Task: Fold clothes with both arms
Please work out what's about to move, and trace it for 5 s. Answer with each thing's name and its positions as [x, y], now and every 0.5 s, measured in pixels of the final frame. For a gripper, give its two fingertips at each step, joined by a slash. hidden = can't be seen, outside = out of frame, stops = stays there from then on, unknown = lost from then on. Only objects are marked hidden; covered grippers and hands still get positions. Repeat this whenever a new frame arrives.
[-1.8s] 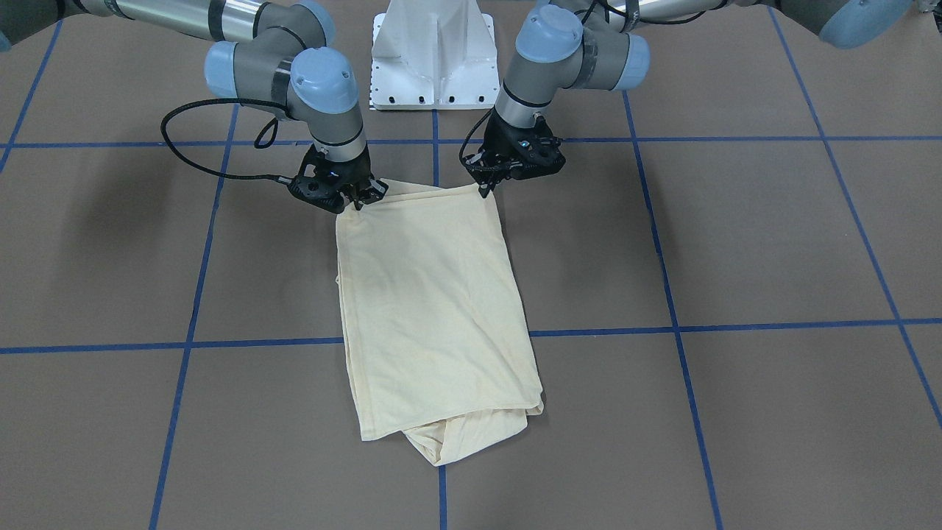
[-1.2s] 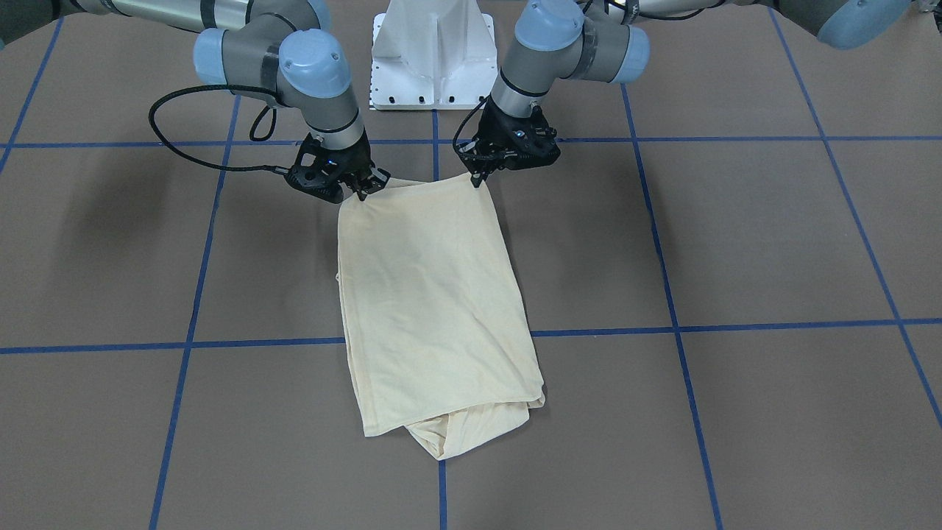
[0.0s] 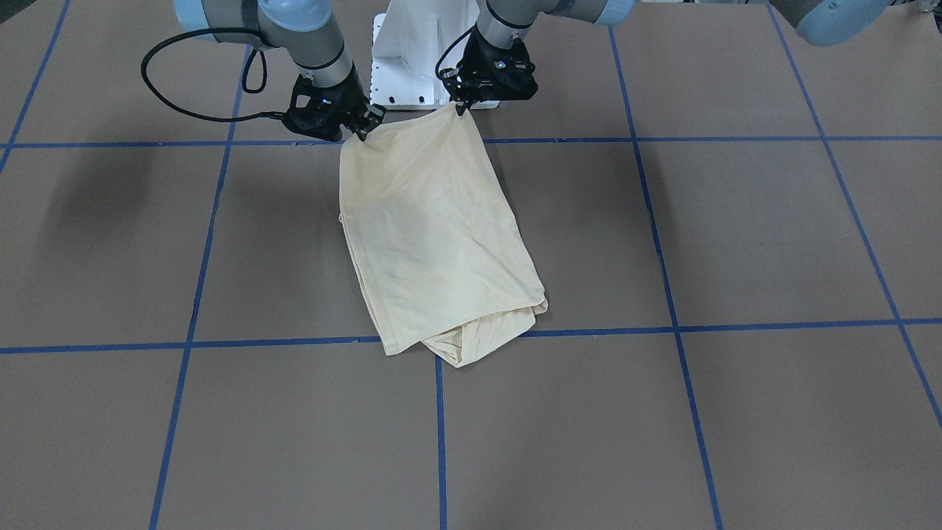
cream cloth: [433, 241] [444, 262] [456, 282] [468, 303] [469, 307] [470, 312] stops
robot's left gripper: [460, 114]/[459, 114] [484, 132]/[483, 132] [499, 222]/[499, 222] [540, 299]/[539, 299] [539, 318]/[538, 319] [535, 327]/[534, 327] [544, 333]/[542, 334] [598, 342]/[552, 356] [641, 354]/[588, 365] [690, 365]/[634, 373] [693, 366]/[636, 374]
robot's right gripper: [362, 137]/[361, 137] [359, 176]/[358, 175] [375, 235]/[373, 235] [391, 305]/[390, 305] [400, 330]/[399, 330] [406, 340]/[405, 339] [408, 348]/[394, 343] [417, 357]/[368, 338] [480, 291]/[427, 284] [507, 226]/[457, 235] [492, 224]/[457, 237]

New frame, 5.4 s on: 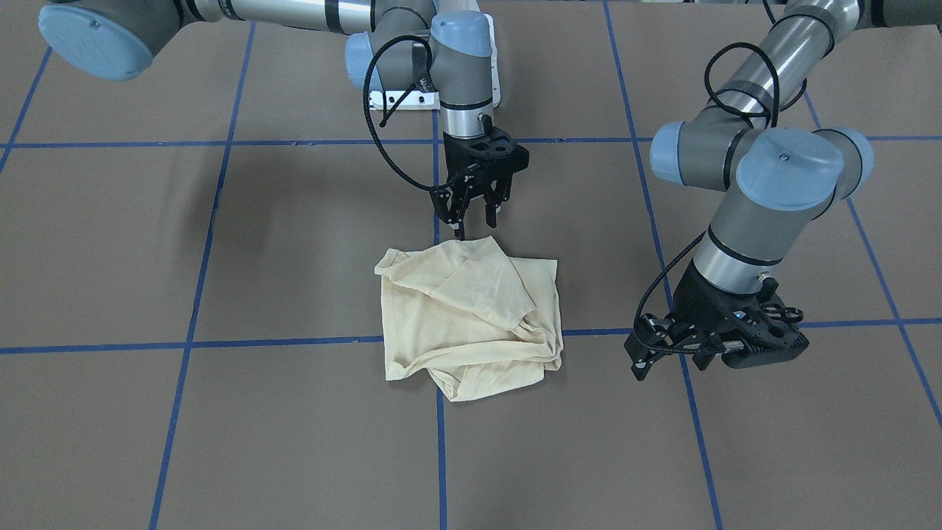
robot's left gripper: [694, 366]/[638, 374] [696, 366]/[640, 374] [700, 364]/[644, 373] [701, 364]/[646, 373] [701, 364]/[645, 373] [701, 364]/[645, 373] [699, 363]/[644, 372] [698, 361]/[643, 371] [696, 361]/[641, 371] [694, 360]/[639, 369] [708, 342]/[648, 345]
robot's right gripper: [489, 228]/[461, 240] [490, 232]/[461, 243] [495, 233]/[467, 244] [494, 239]/[470, 248] [490, 242]/[482, 245] [490, 243]/[489, 243] [475, 273]/[475, 273] [425, 327]/[424, 327] [395, 362]/[392, 363] [417, 366]/[380, 371] [386, 362]/[321, 370]

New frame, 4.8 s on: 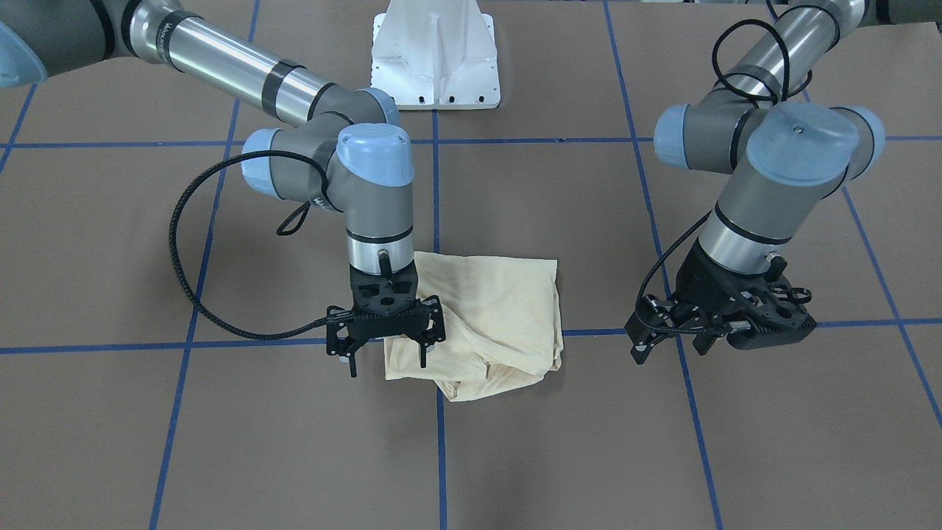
robot's left gripper: [695, 351]/[638, 358] [765, 335]/[700, 330] [874, 323]/[803, 312] outside/[902, 299] outside outside outside outside outside outside outside
robot's right gripper: [418, 365]/[356, 373] [294, 346]/[226, 351] [101, 328]/[28, 334] outside outside outside outside outside outside outside outside

